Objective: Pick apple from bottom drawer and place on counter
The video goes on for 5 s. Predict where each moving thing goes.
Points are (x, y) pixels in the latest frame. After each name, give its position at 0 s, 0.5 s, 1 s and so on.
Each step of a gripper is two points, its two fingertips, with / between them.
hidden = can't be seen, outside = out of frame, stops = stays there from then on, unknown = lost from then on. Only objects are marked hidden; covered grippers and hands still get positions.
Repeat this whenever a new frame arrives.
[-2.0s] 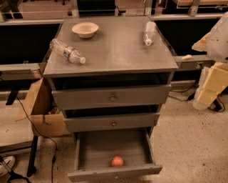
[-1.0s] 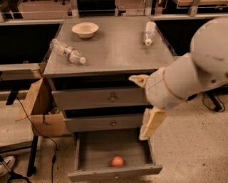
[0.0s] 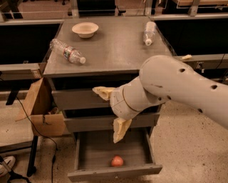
robot gripper with yellow fingers: (93, 89)/(115, 142) (102, 103)/(129, 147) (112, 116)/(143, 152) (112, 124)/(146, 153) (113, 126)/(146, 154) (112, 129)/(147, 152) (112, 132)/(146, 148) (113, 138)/(143, 149) (113, 144)/(140, 150) (112, 147)/(140, 151) (109, 151)/(137, 153)

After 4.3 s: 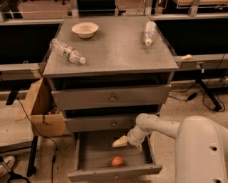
red apple: (117, 162) (117, 162) (117, 162) (117, 162) (117, 162) (117, 162) (119, 162) (122, 161) (123, 161) (126, 159) (127, 154)
robot gripper with yellow fingers: (113, 145)/(141, 151) (110, 149)/(138, 153) (108, 153)/(134, 154) (106, 156)/(132, 155) (106, 157)/(131, 157) (107, 158)/(132, 159) (111, 159)/(131, 161) (115, 161)/(129, 162) (117, 160)/(130, 162) (120, 157)/(133, 159) (120, 152)/(135, 154)

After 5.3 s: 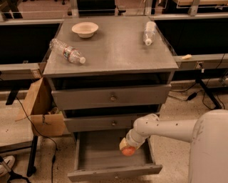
red apple: (128, 150) (130, 140) (131, 135) (136, 127) (142, 115) (147, 104) (151, 99) (153, 73) (147, 49) (139, 48) (131, 48)
robot gripper with yellow fingers: (120, 149)/(136, 149) (121, 139)/(138, 140) (122, 134)/(139, 134) (126, 127)/(145, 126) (131, 115)/(152, 114) (136, 104)/(158, 103) (139, 99)/(162, 99) (141, 72)/(165, 72) (136, 48)/(160, 48) (129, 45)/(149, 49) (123, 44)/(140, 48)

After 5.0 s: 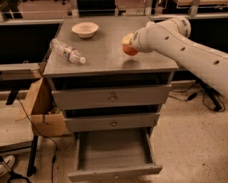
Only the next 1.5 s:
red apple: (131, 48) (133, 48) (134, 48) (135, 49)
robot gripper with yellow fingers: (123, 44)/(140, 48) (125, 44)/(142, 48) (126, 44)/(143, 48) (127, 44)/(144, 49)

